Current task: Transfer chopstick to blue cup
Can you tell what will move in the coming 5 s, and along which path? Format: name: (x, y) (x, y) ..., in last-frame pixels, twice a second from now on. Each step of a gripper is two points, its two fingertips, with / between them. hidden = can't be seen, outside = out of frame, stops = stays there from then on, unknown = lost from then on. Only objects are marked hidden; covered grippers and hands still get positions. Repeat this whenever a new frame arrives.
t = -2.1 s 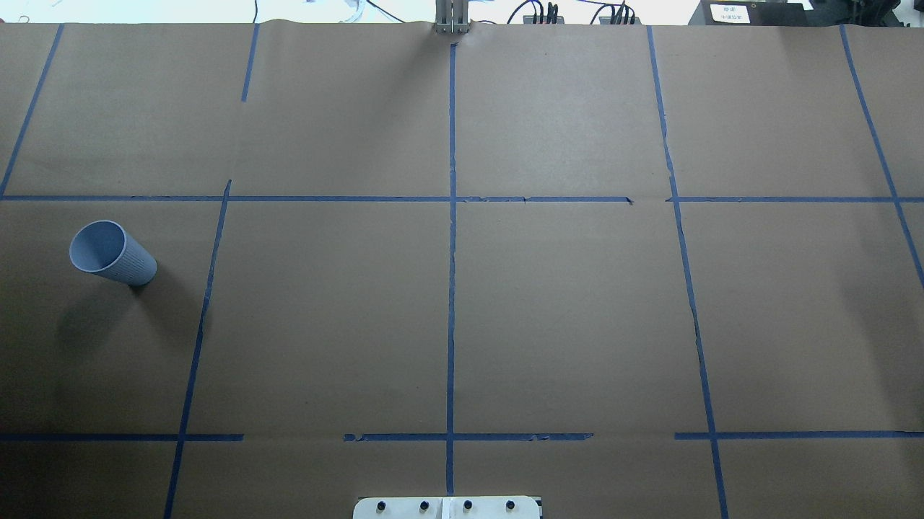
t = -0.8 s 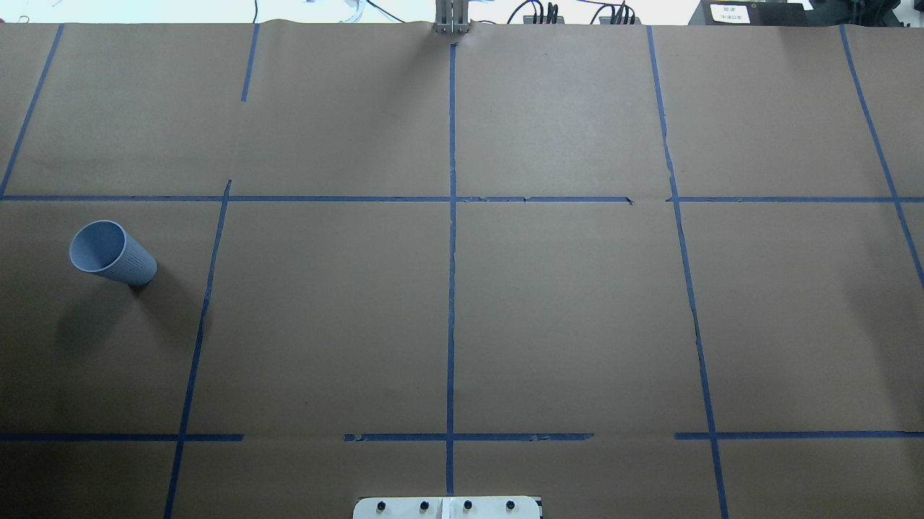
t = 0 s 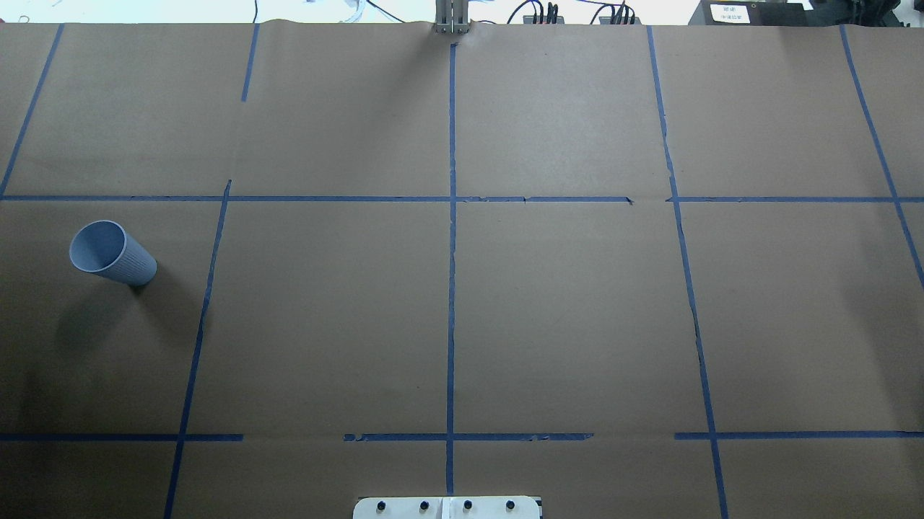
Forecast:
blue cup: (114, 254) (114, 254) (114, 254) (119, 250) (146, 234) (280, 220) (406, 254) (453, 273) (456, 285) stops
robot's left gripper: outside outside/(15, 238) (15, 255)/(73, 251) (57, 259)/(97, 257) (107, 248)/(110, 248) (258, 224)/(261, 224) (394, 262)/(397, 261) (426, 279)/(429, 279) (430, 291)/(434, 291) (401, 271)/(437, 268) (334, 235)/(396, 225)

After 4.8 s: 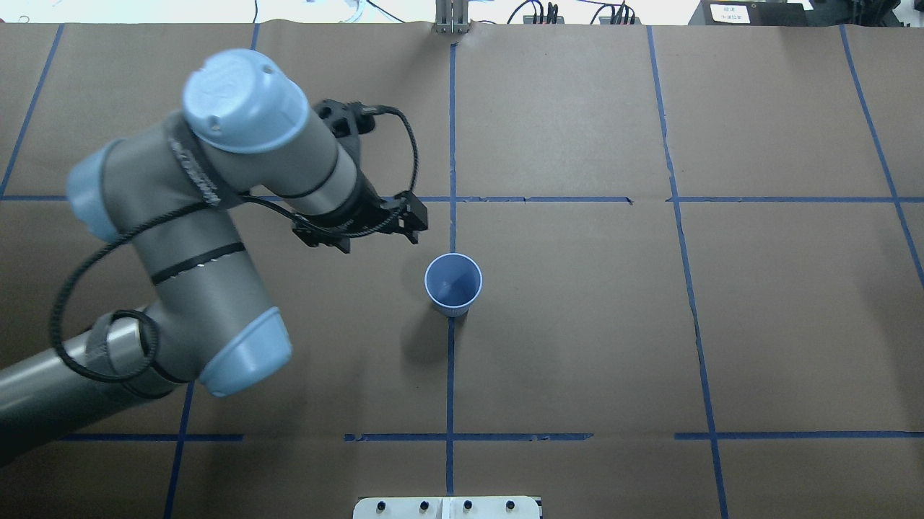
robot's left gripper: (359, 250)/(415, 242) (328, 232)/(391, 222) (326, 232)/(389, 221) (325, 233)/(389, 222) (322, 234)/(387, 223) (314, 230)/(380, 218) (312, 228)/(379, 216) (312, 228)/(379, 216) (312, 228)/(379, 216) (307, 228)/(374, 216) (254, 215)/(321, 206)

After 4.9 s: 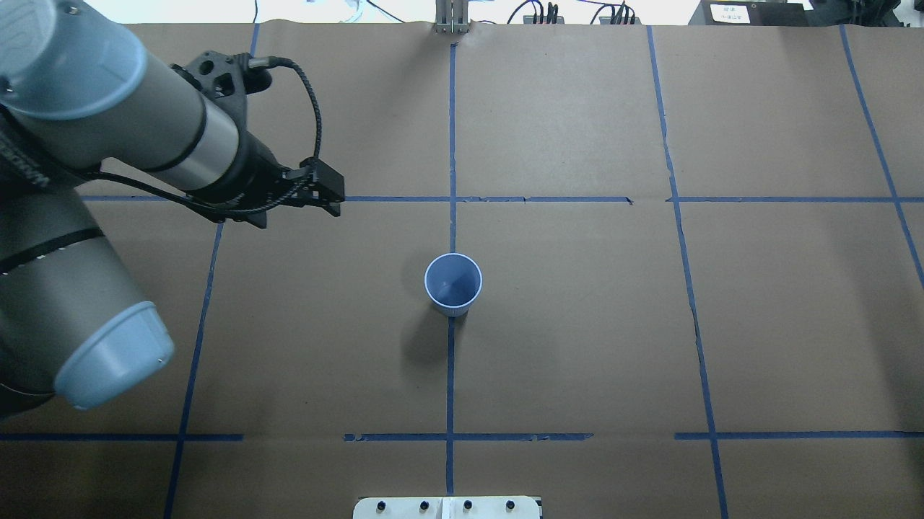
pink chopstick: hidden (736, 121) (629, 157) (506, 197) (488, 245) (487, 271) (460, 262) stops
robot's left gripper: (269, 220)/(336, 209) (194, 202)/(261, 200) (168, 206)/(236, 205) (160, 209)/(228, 209) (159, 210)/(227, 210) (160, 211)/(228, 211) (157, 211)/(225, 211) (67, 194)/(135, 209) outside outside outside
robot's right gripper: outside (812, 59)/(815, 63) (615, 91)/(619, 95) (526, 155)/(531, 158) (507, 209)/(512, 211) (498, 237)/(504, 239) (473, 220)/(519, 231) (620, 184)/(685, 197) (861, 157)/outside outside outside

